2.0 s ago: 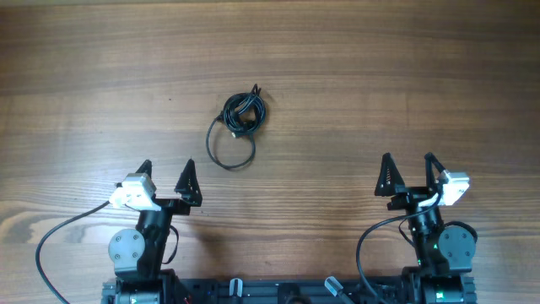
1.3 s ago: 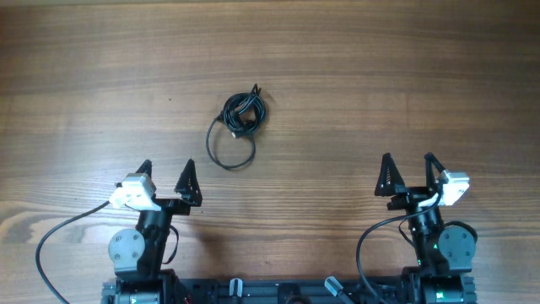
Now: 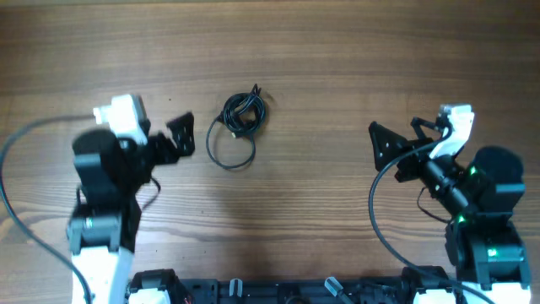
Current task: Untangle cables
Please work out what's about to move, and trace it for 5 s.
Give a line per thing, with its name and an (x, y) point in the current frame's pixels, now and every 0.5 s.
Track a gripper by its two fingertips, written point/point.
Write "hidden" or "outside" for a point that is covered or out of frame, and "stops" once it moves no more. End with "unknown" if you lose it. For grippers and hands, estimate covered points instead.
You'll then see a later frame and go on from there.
black cable with silver USB plug: (238, 133) (238, 133) (238, 133) (238, 133) (243, 134) (256, 133) (273, 127) (285, 124) (284, 126) (278, 129) (273, 129)
black cable with gold plugs: (244, 114) (244, 114) (244, 114) (244, 114) (248, 115) (260, 114) (276, 105) (287, 101) (292, 101) (300, 100) (298, 104)
thin black cable: (246, 111) (246, 111) (246, 111) (246, 111) (250, 112) (262, 110) (277, 100) (288, 95) (292, 96) (300, 95) (298, 100)
robot's left gripper: (150, 120)/(190, 115) (164, 73)/(207, 70) (194, 87)/(218, 82) (219, 95)/(234, 92) (224, 109)/(236, 107) (243, 115)/(244, 115) (267, 89)/(267, 89) (273, 95)/(273, 95) (275, 96)/(276, 96) (279, 101)/(279, 101) (279, 101)/(279, 101)
robot's right gripper: (373, 124)/(413, 119) (362, 95)/(400, 92) (354, 90)/(387, 95) (354, 90)/(387, 95) (354, 90)/(387, 94) (354, 90)/(387, 94) (306, 81)/(331, 80) (277, 92)/(291, 95) (290, 82)/(290, 82) (343, 63)/(344, 64) (331, 69)/(362, 75)

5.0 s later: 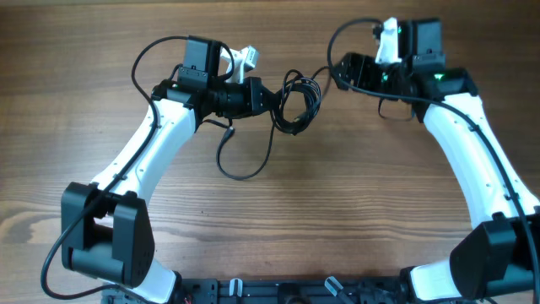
black cable with silver USB plug: (273, 129) (270, 129) (259, 134) (266, 133) (287, 118) (277, 122) (267, 126) (286, 107) (281, 98) (256, 82) (236, 115)
black cable with gold plugs: (298, 104) (295, 106) (283, 109) (287, 103) (301, 84) (293, 89) (286, 95) (304, 77) (299, 66) (282, 57) (273, 92)
thin black cable: (298, 100) (295, 102) (283, 105) (286, 100) (300, 82) (292, 87) (284, 91) (301, 75) (296, 63) (275, 53) (261, 89)
robot's left gripper: (279, 101)/(279, 101) (278, 100)/(278, 100) (273, 100)/(273, 100) (275, 99)/(275, 99) (281, 95)/(281, 94) (279, 97)/(279, 97) (279, 96)/(279, 96) (291, 76)/(291, 76) (291, 67)/(291, 68) (238, 22)/(238, 22) (232, 67)/(232, 67)
robot's right gripper: (331, 69)/(362, 75) (280, 78)/(292, 80) (271, 91)/(281, 93) (294, 72)/(294, 72) (351, 18)/(351, 18) (367, 38)/(383, 62) (313, 84)/(338, 93) (348, 75)/(348, 75) (315, 79)/(315, 79) (328, 94)/(328, 94) (362, 109)/(371, 116)

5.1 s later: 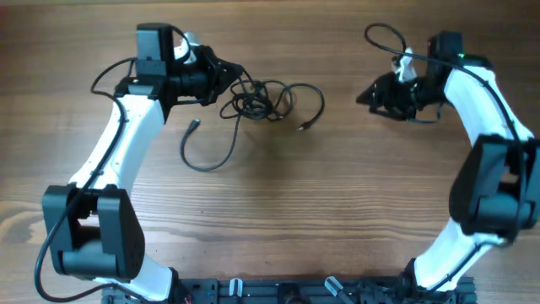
black cable with silver USB plug: (232, 124) (243, 120) (240, 117) (246, 126) (273, 139) (281, 140) (280, 139) (277, 138) (283, 138) (273, 122) (264, 108)
black cable with gold plugs: (272, 101) (267, 92) (259, 89) (258, 98) (274, 104) (275, 102) (270, 101) (266, 102) (274, 104) (280, 110) (286, 117)
thin black cable: (259, 99) (260, 90) (256, 87) (256, 98) (271, 107) (273, 107) (268, 104) (263, 105) (272, 106) (278, 106) (285, 106)
robot's left gripper: (241, 70)/(241, 70) (247, 60)/(247, 60) (248, 60)/(249, 60) (251, 84)/(262, 68) (245, 91)/(262, 84) (283, 106)/(284, 106) (281, 94)/(281, 94) (269, 102)/(269, 101) (281, 96)/(281, 96) (207, 44)/(207, 43) outside
robot's right gripper: (358, 101)/(370, 109) (273, 89)/(288, 97) (255, 93)/(270, 104) (276, 102)/(276, 102) (288, 101)/(289, 101) (291, 94)/(291, 94) (284, 95)/(308, 98) (285, 88)/(315, 96) (286, 100)/(294, 102) (297, 104)/(298, 105) (310, 114)/(312, 114)

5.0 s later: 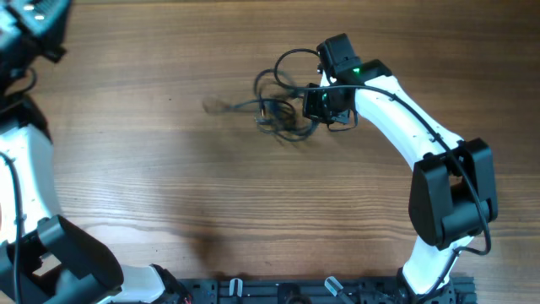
black cable with silver USB plug: (263, 108) (271, 104) (277, 103) (284, 103) (289, 93) (289, 66) (256, 56) (247, 66) (233, 66) (208, 88) (201, 137)
black cable with gold plugs: (285, 117) (294, 121) (300, 123) (306, 125) (307, 124) (297, 116) (272, 108) (271, 130) (264, 127) (260, 128) (255, 144)
thin black cable: (284, 106) (294, 106) (299, 106) (304, 106) (305, 106) (295, 105) (273, 104) (273, 122) (268, 110) (266, 109) (260, 121)
robot's left gripper: outside (173, 35)/(173, 35) (248, 83)/(273, 79) (242, 75)/(249, 78) (257, 48)/(258, 48) outside outside outside outside outside (108, 42)/(108, 41)
robot's right gripper: (308, 114)/(309, 114) (294, 114)/(319, 117) (336, 80)/(369, 89) (335, 85)/(371, 93) (305, 93)/(340, 96) (304, 85)/(333, 92) (293, 88)/(317, 94) (268, 109)/(287, 115) (282, 134)/(282, 134) stops

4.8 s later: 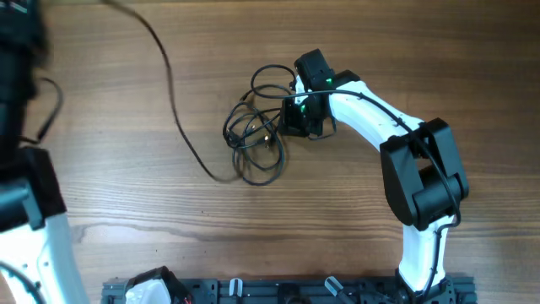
black cable with silver USB plug: (194, 127) (214, 156) (216, 118) (216, 118) (216, 118) (259, 78) (425, 96) (504, 121) (508, 141) (512, 160) (513, 168)
robot's left gripper: outside (158, 87)/(168, 78) (154, 100)/(185, 83) (153, 97)/(184, 79) (137, 96)/(170, 76) (134, 95)/(167, 75) stops
robot's right gripper: (280, 131)/(282, 131) (280, 132)/(284, 133) (250, 162)/(269, 161) (204, 190)/(222, 169) (202, 189)/(203, 188) (287, 63)/(287, 63) outside outside outside (529, 108)/outside outside

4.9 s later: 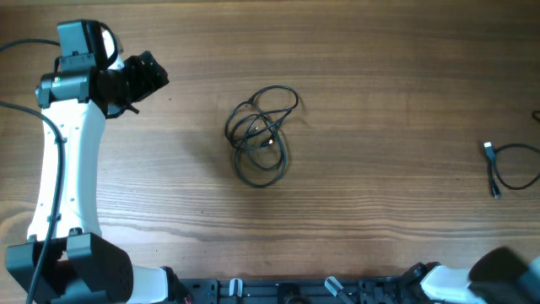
black cable with gold plugs: (256, 146) (256, 146) (256, 146) (261, 141) (264, 122) (277, 110) (285, 113) (286, 115) (289, 118) (293, 113) (297, 106)
robot's left gripper: (134, 94)/(166, 73) (143, 92)/(173, 71) (143, 92)/(174, 71) (144, 94)/(174, 73) (201, 81)/(225, 69) (209, 98)/(232, 91) (237, 96)/(258, 98) (233, 112)/(249, 116) (253, 111)/(266, 127) (269, 126)/(275, 146) (281, 135)/(282, 143)
robot's right gripper: outside (366, 47)/(393, 56) (268, 117)/(284, 124) (270, 114)/(270, 114) (262, 77)/(263, 77) (298, 67)/(298, 67) (295, 71)/(295, 71) (295, 73)/(295, 73) (296, 77)/(296, 77) (296, 78)/(296, 78) (304, 67)/(304, 67)

